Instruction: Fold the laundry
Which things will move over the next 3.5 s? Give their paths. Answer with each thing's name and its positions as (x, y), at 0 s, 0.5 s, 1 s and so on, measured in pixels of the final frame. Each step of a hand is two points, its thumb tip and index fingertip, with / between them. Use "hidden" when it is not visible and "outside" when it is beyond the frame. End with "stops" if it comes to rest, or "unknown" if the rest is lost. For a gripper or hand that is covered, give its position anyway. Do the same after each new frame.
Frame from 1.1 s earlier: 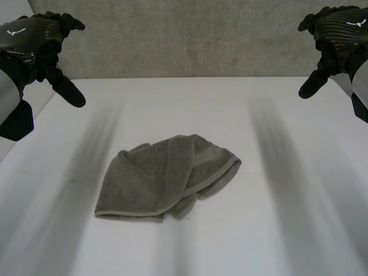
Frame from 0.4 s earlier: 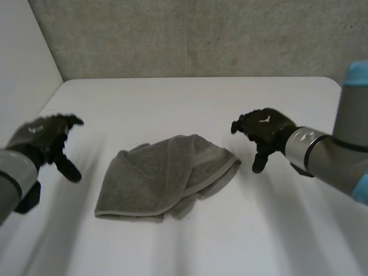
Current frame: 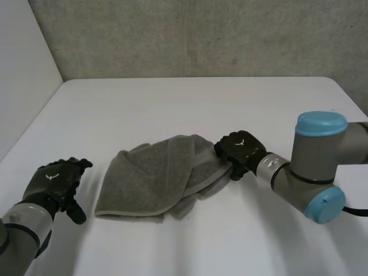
grey towel: (164, 179) (163, 178) (181, 172) (185, 172) (204, 147) (219, 168) (219, 169) (215, 171)
left robot hand: (82, 220)/(91, 165) (86, 219)/(94, 163) (107, 221)/(118, 178) (109, 199)/(115, 175) (70, 110)/(76, 95) (109, 121)/(118, 109) (94, 191)/(117, 140) (88, 198)/(102, 162)
right robot hand: (234, 178)/(219, 156) (229, 154)/(223, 144) (262, 130)/(254, 122) (269, 136)/(260, 127) (325, 109)/(316, 101) (300, 115)/(292, 108) (287, 128)/(280, 121) (283, 141)/(275, 134)

